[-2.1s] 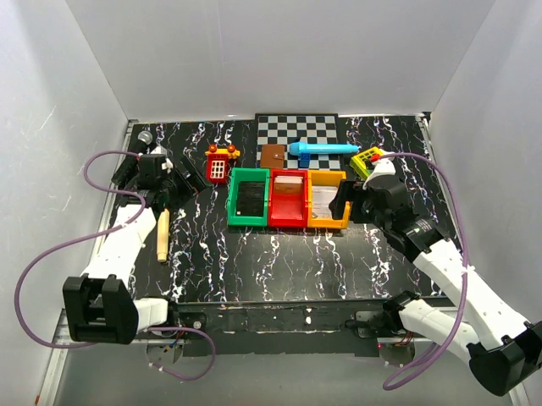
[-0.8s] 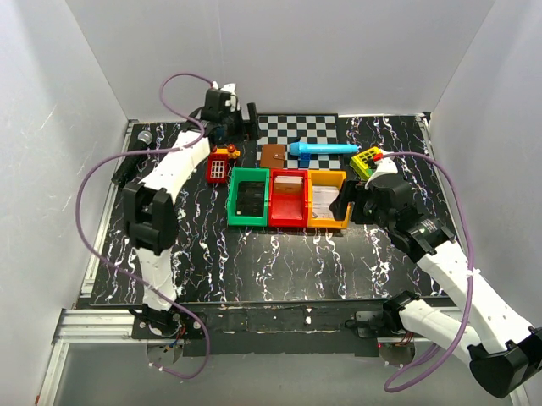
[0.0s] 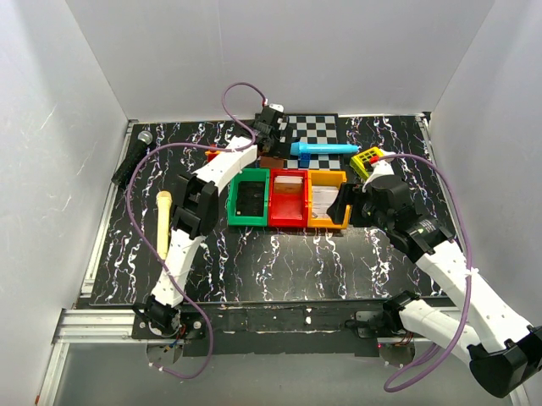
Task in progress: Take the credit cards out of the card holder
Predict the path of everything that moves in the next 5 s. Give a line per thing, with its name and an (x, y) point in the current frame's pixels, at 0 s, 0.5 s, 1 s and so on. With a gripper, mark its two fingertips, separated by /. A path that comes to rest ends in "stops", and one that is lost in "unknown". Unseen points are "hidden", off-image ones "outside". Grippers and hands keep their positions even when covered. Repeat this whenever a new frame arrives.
brown leather card holder: (273, 156) (273, 156) (273, 156) (273, 156) (273, 156) (273, 156) (273, 155) (272, 151) (269, 143) (258, 167) (268, 204)
robot's left gripper: (258, 150)/(284, 153) (258, 147)/(283, 150) (259, 153)/(284, 157) (263, 152)/(287, 156) (263, 154)/(287, 158) (263, 157)/(286, 161) (264, 158)/(284, 161) (264, 154)/(282, 157) (259, 139)/(278, 142) (250, 174)/(271, 178) (258, 253)/(280, 258)
robot's right gripper: (329, 210)/(354, 211) (328, 212)/(353, 212) (327, 215)/(353, 215) (327, 215)/(352, 216) (326, 216)/(351, 217) (326, 216)/(351, 217) (327, 216)/(352, 217) (328, 215)/(354, 216) (329, 214)/(354, 215) (330, 217)/(355, 217) (322, 235)/(345, 233)

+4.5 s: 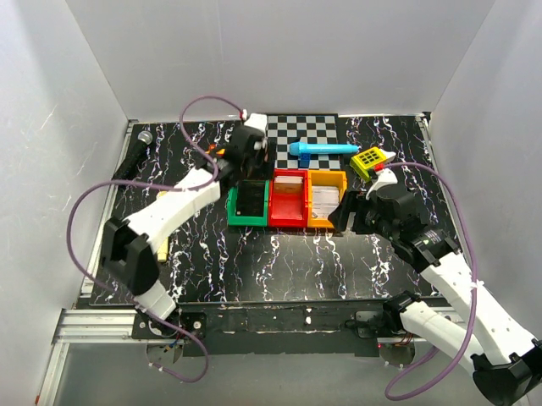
brown leather card holder: (257, 164) (267, 202) (277, 239) (279, 262) stops
robot's left gripper: (249, 166)/(270, 169) (257, 249)/(278, 254) (264, 264)/(288, 266) (265, 265)/(293, 268) (249, 267)/(277, 266) (255, 266)/(268, 264) (263, 269)/(269, 269) (263, 270)/(270, 269) (264, 272)/(270, 270) stops
robot's right gripper: (330, 216)/(355, 217) (324, 233)/(347, 231) (314, 255)/(336, 254) (312, 257)/(335, 257) (306, 259)/(330, 256) (285, 267)/(305, 266) (284, 269)/(298, 271) (288, 270)/(299, 272) (287, 272)/(293, 273) stops

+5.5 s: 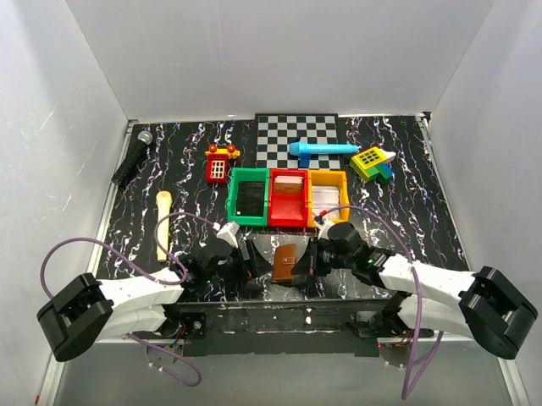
brown leather card holder: (284, 263) (292, 260) (288, 258) (278, 252) (272, 250) (270, 251) (268, 252) (272, 248) (278, 240) stops
robot's left gripper: (257, 272)/(274, 268) (258, 266)/(273, 263) (266, 258)/(278, 258) (265, 249)/(271, 252) (268, 252)/(271, 257) (267, 251)/(268, 255) (264, 250)/(265, 253) (265, 252)/(265, 252) (272, 234)/(272, 234) (277, 237)/(277, 237) (275, 239)/(275, 239)
robot's right gripper: (292, 271)/(293, 271) (299, 267)/(300, 267) (296, 266)/(296, 266) (287, 260)/(288, 260) (284, 259)/(285, 259) (284, 260)/(284, 260) (285, 263)/(285, 263) (285, 264)/(286, 264) (294, 242)/(306, 236) (299, 237)/(317, 233) (287, 241)/(306, 236)

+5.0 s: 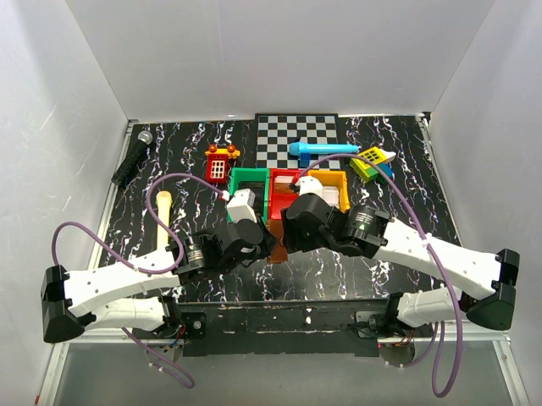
robot's right gripper: (284, 242)/(303, 237) (278, 243)/(297, 238) (280, 243)/(297, 238) (283, 243)/(292, 240) (284, 242)/(287, 241) (285, 242)/(285, 242) (290, 240)/(290, 240) (295, 240)/(299, 239) (278, 248)/(284, 244) (284, 247)/(288, 246) (295, 241)/(298, 240)

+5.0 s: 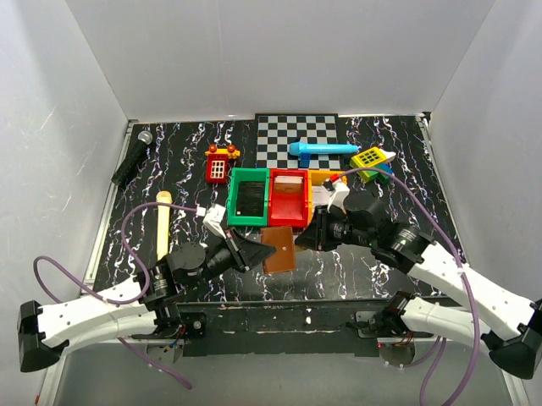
brown leather card holder: (278, 250) (273, 246) (284, 248) (285, 241) (286, 236) (286, 240) (284, 241) (283, 243) (283, 244) (286, 245) (287, 246)
robot's left gripper: (274, 246)/(274, 246) (267, 244)/(267, 245) (280, 250)/(280, 250) (280, 237)/(280, 237) (280, 234)/(280, 234) (280, 239)/(280, 239) (279, 240)/(279, 240) (277, 240)/(277, 240) (280, 241)/(279, 242) stops
robot's right gripper: (296, 240)/(299, 240) (312, 239)/(327, 233) (304, 238)/(318, 228) (296, 245)/(300, 234) (289, 249)/(295, 241) (294, 248)/(300, 241) (295, 249)/(301, 242) (297, 252)/(305, 245) (298, 250)/(303, 244) (303, 245)/(304, 238) (306, 241)/(306, 237)

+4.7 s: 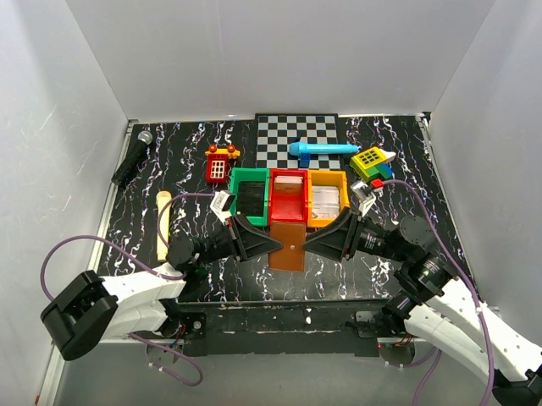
brown leather card holder: (287, 246) (287, 246) (286, 246) (288, 246) (288, 245) (290, 244) (290, 244) (291, 243) (295, 240) (300, 241) (303, 245)
robot's left gripper: (282, 244)/(282, 244) (281, 244)/(281, 244) (281, 244)/(281, 244) (284, 242)/(283, 242) (283, 241)/(283, 241) (286, 240)/(285, 241) (284, 240)/(283, 240) (286, 239)/(285, 240) (290, 237)/(289, 238) (294, 236)/(294, 236) (297, 242)/(297, 242)
robot's right gripper: (303, 244)/(304, 238) (308, 239)/(308, 236) (308, 237)/(308, 235) (306, 237)/(307, 235) (311, 238)/(312, 235) (307, 238)/(309, 235) (312, 239)/(314, 235) (309, 239)/(312, 235) (307, 239)/(309, 236) (307, 238)/(307, 236) (311, 245)/(315, 241)

